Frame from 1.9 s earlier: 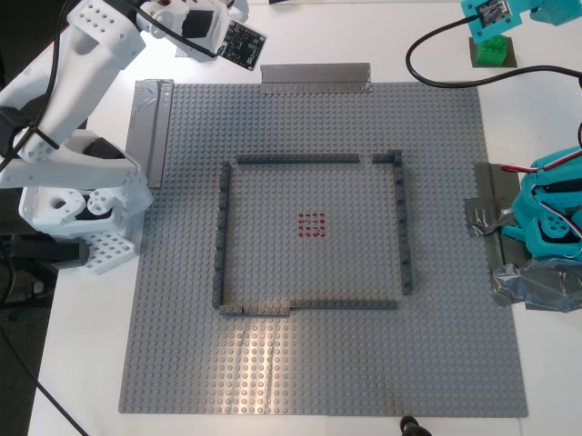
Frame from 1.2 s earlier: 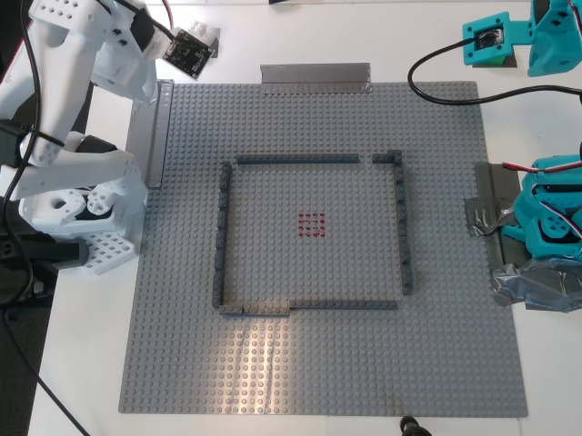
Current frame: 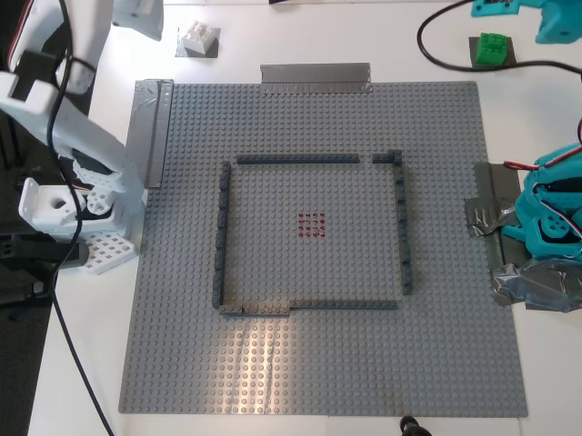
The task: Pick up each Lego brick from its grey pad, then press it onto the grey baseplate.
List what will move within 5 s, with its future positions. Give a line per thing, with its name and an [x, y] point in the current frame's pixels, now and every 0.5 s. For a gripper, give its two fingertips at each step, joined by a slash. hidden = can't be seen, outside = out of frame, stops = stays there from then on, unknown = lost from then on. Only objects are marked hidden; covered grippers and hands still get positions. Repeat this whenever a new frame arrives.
white Lego brick: [199, 38] [199, 38] [199, 38] [199, 38] [199, 38] [199, 38] [199, 38] [206, 42] [210, 29] [218, 31] [230, 79]
robot's left gripper: [535, 43]/[535, 43] [533, 14]/outside [502, 34]/[504, 18] [488, 36]/[491, 18] [492, 42]/[494, 24] [491, 50]/[493, 32] [490, 57]/[492, 40] [490, 56]/[491, 46] [490, 56]/[491, 50] [497, 42]/[497, 36] [500, 49]/[499, 42]
robot's right gripper: [163, 38]/[164, 38] [167, 29]/[170, 22] [189, 22]/[197, 5] [199, 41]/[211, 20] [199, 36]/[209, 18] [195, 38]/[204, 22] [195, 38]/[200, 28] [201, 35]/[206, 28] [201, 29]/[205, 22] [215, 21]/[220, 13] [222, 71]/[230, 63]

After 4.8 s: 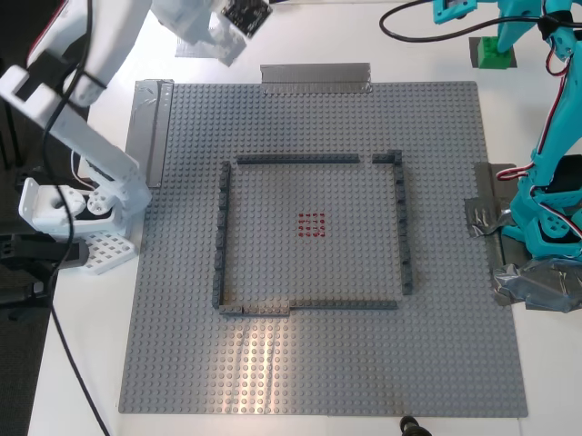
white Lego brick: [226, 45] [237, 130] [253, 201] [284, 221] [304, 223] [312, 218] [310, 220] [305, 222] [305, 221] [311, 219] [315, 219]
green Lego brick: [495, 53] [483, 41] [474, 32] hidden hidden [432, 141] [423, 158] [415, 180] [411, 193] [405, 196] [404, 194]
robot's left gripper: [494, 52]/[494, 46] [504, 26]/[502, 19] [478, 41]/[475, 34] [460, 87]/[455, 81] [438, 101]/[431, 95] [450, 127]/[442, 123] [433, 152]/[425, 151] [425, 178]/[416, 177] [424, 185]/[415, 185] [408, 190]/[399, 190] [409, 189]/[400, 189]
robot's right gripper: [219, 38]/[225, 30] [219, 137]/[229, 132] [243, 196]/[254, 194] [280, 218]/[290, 218] [300, 213]/[310, 213] [306, 210]/[316, 209] [301, 213]/[312, 213] [296, 217]/[306, 217] [299, 217]/[309, 216] [305, 212]/[315, 211] [307, 213]/[317, 213]

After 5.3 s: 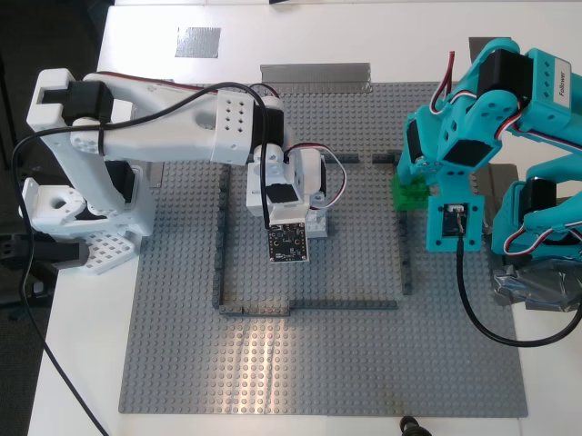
green Lego brick: [410, 192] [413, 192] [413, 196] [413, 201] [399, 210] [386, 214] [376, 214] [371, 217] [363, 221] [351, 220] [348, 224]
robot's left gripper: [419, 187]/[410, 186] [424, 187]/[415, 186] [424, 187]/[415, 186] [422, 196]/[413, 195] [408, 204]/[399, 204] [386, 209]/[378, 209] [384, 212]/[376, 211] [376, 215]/[368, 213] [365, 220]/[357, 218] [353, 217]/[344, 216] [348, 222]/[340, 221]
robot's right gripper: [305, 215]/[315, 215] [301, 217]/[311, 216] [300, 218]/[323, 217] [294, 210]/[326, 209] [264, 153]/[270, 151] [223, 105]/[223, 105] [199, 65]/[200, 65] [186, 47]/[186, 47] [190, 25]/[190, 24] [183, 22]/[184, 22] [180, 21]/[181, 21]

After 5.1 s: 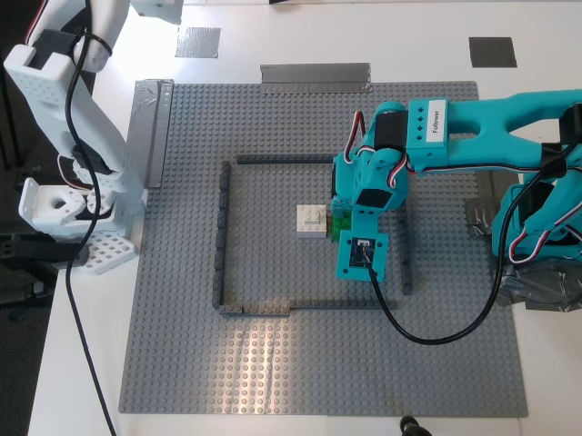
robot's left gripper: [348, 222]/[339, 221] [348, 223]/[340, 222] [339, 220]/[331, 219] [339, 219]/[331, 218] [345, 221]/[337, 220] [346, 214]/[338, 213] [346, 212]/[338, 211] [355, 216]/[342, 214] [352, 213]/[334, 211] [348, 191]/[329, 189] [379, 106]/[377, 105]
robot's right gripper: [181, 21]/[181, 21] [179, 24]/[179, 24] [179, 24]/[179, 24] [179, 26]/[179, 25] [179, 26]/[179, 25] [178, 27]/[178, 26] [178, 28]/[178, 28] [178, 29]/[178, 28] [177, 30]/[177, 30] [176, 32]/[176, 31] [182, 38]/[182, 38]

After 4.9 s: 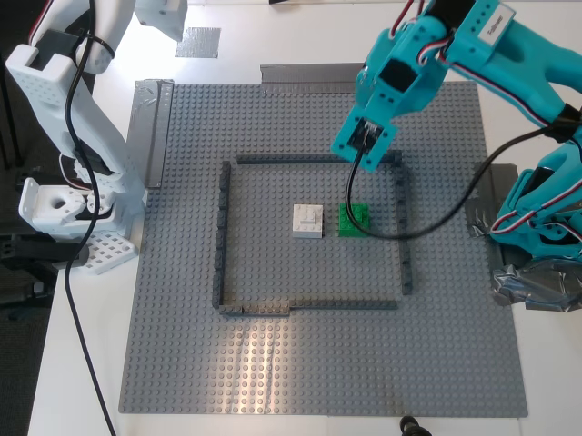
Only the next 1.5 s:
robot's left gripper: [370, 118]/[360, 112] [417, 72]/[417, 72] [504, 43]/[504, 43] [518, 53]/[518, 53]
robot's right gripper: [181, 38]/[181, 37] [186, 41]/[186, 40] [193, 27]/[193, 27] [194, 23]/[194, 23]

